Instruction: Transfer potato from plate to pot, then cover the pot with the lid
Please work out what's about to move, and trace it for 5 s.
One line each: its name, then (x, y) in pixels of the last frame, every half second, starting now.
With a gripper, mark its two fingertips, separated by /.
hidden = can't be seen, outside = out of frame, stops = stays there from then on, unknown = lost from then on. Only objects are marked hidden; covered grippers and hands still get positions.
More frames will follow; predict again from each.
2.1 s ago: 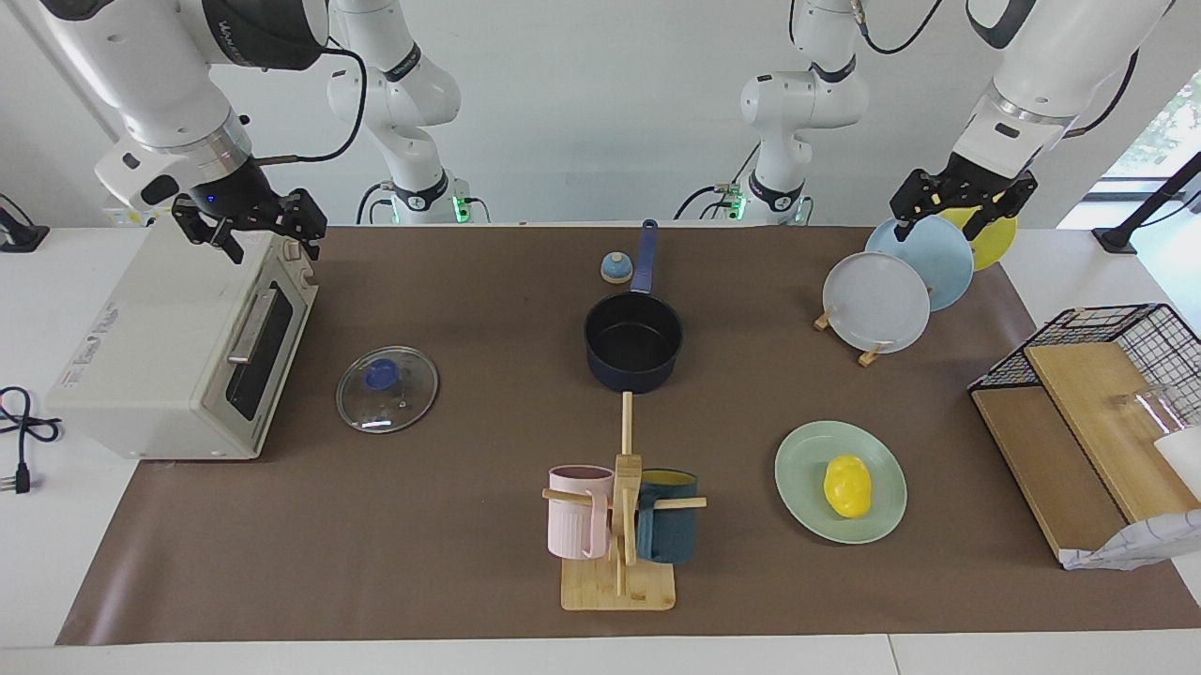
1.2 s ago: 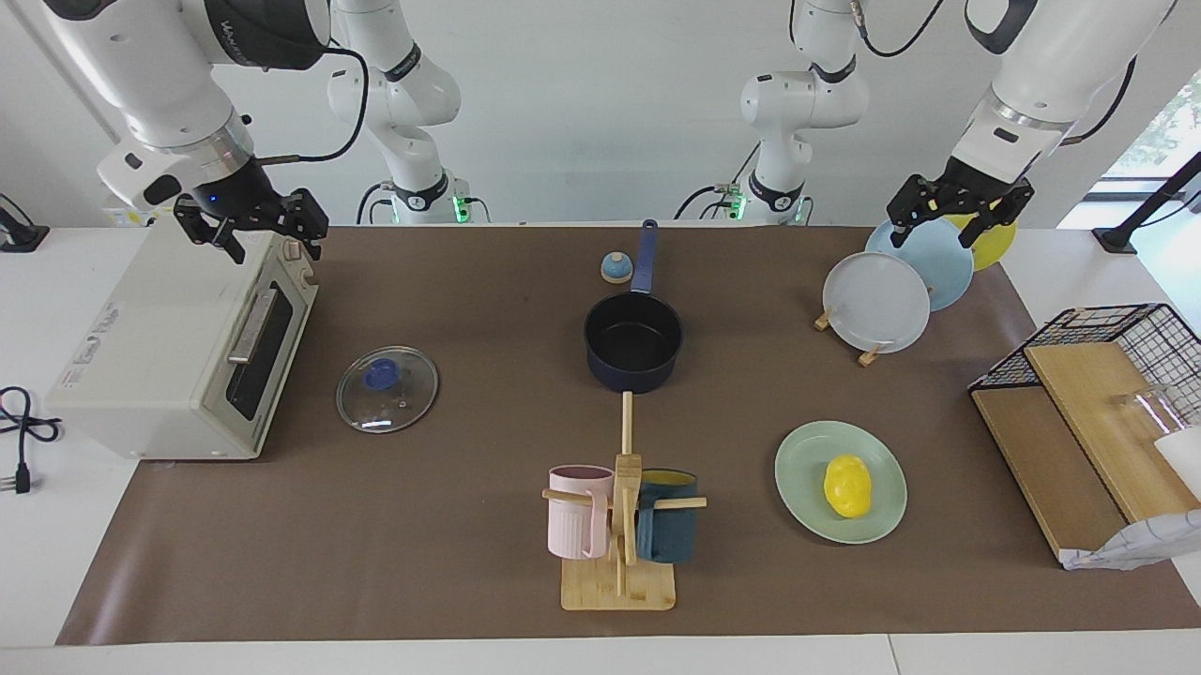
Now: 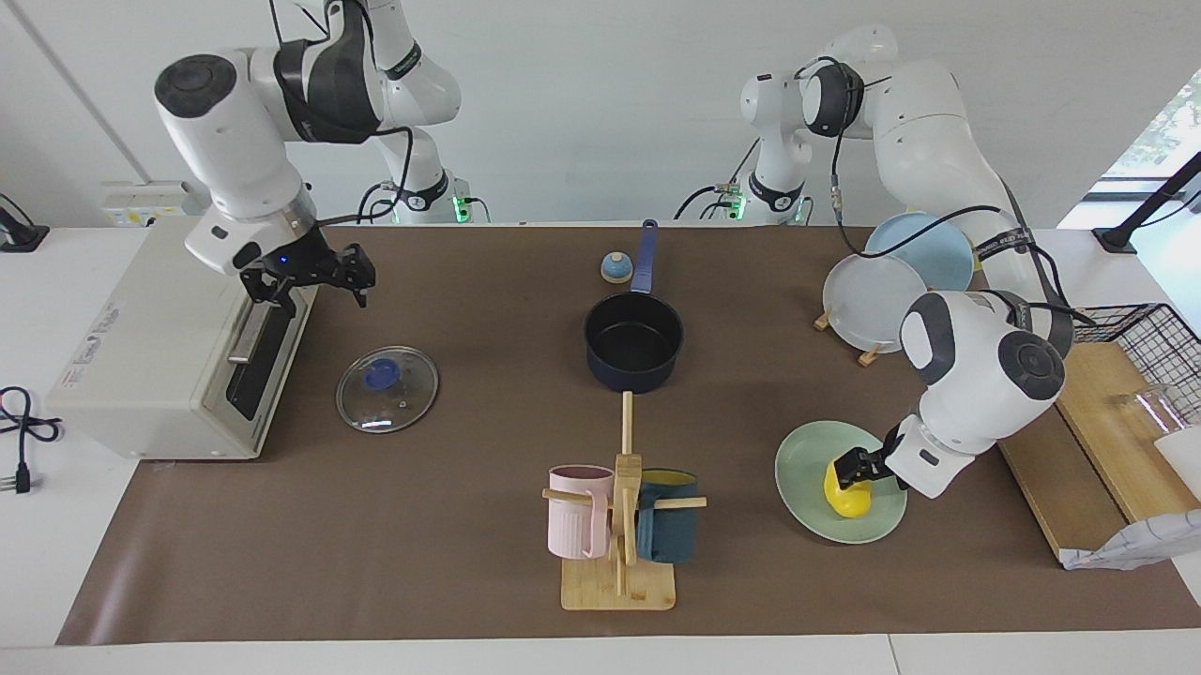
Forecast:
yellow potato: (846, 486) (849, 488) (853, 489) (850, 477) (810, 407) (680, 310) (636, 323) (634, 330) (629, 332) stops
glass lid with blue knob: (387, 388) (387, 388) (387, 388) (387, 388) (387, 388) (395, 383) (437, 367) (459, 362) (469, 358) (480, 356) (507, 349)
robot's left gripper: (845, 483)/(900, 483) (830, 489)/(886, 490) (840, 486)/(879, 487) (835, 476)/(872, 475) (763, 332)/(802, 328) (643, 315)/(677, 313) (619, 326)/(651, 325) (618, 334)/(649, 334) (611, 336)/(641, 335) (604, 335)/(647, 335) (624, 323)/(675, 320)
robot's right gripper: (311, 329)/(374, 319) (345, 375)/(400, 365) (352, 379)/(405, 370) (354, 380)/(406, 371) (363, 381)/(399, 375) (369, 373)/(407, 365) (411, 358)/(451, 350) (438, 351)/(477, 344) (448, 350)/(487, 342) (462, 347)/(501, 339) (485, 339)/(525, 332)

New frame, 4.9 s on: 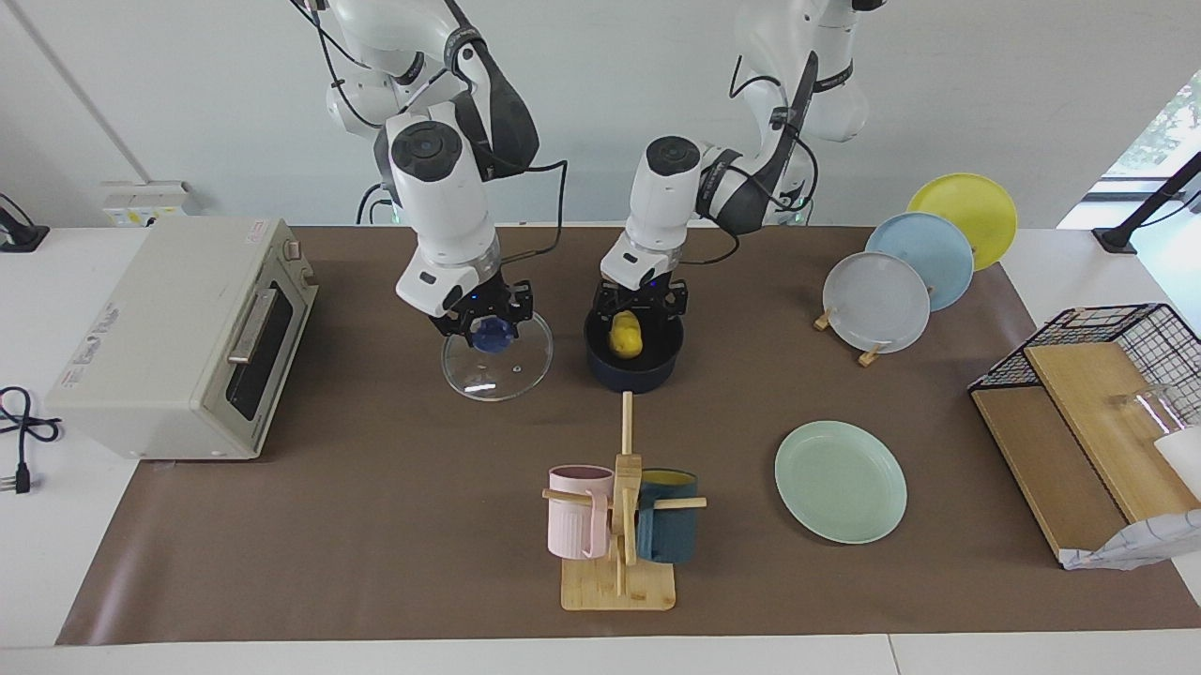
glass lid with blue knob: (495, 352) (543, 341) (601, 329) (632, 326) stops
robot's left gripper: (607, 331)/(656, 330) (728, 273)/(787, 272) (831, 247)/(892, 252) (863, 248)/(924, 251) (894, 240)/(959, 239) (894, 244)/(959, 243) (902, 253)/(966, 250) (901, 254)/(966, 251) (898, 254)/(962, 251) (889, 251)/(952, 249) (888, 248)/(950, 247)
robot's right gripper: (470, 344)/(510, 336) (540, 326)/(578, 320) (607, 312)/(642, 309) (618, 316)/(653, 313) (618, 321)/(652, 318) (617, 325)/(655, 321) (575, 320)/(630, 319) (472, 279)/(536, 281) (346, 239)/(415, 242) (320, 235)/(389, 236) (307, 239)/(377, 240)

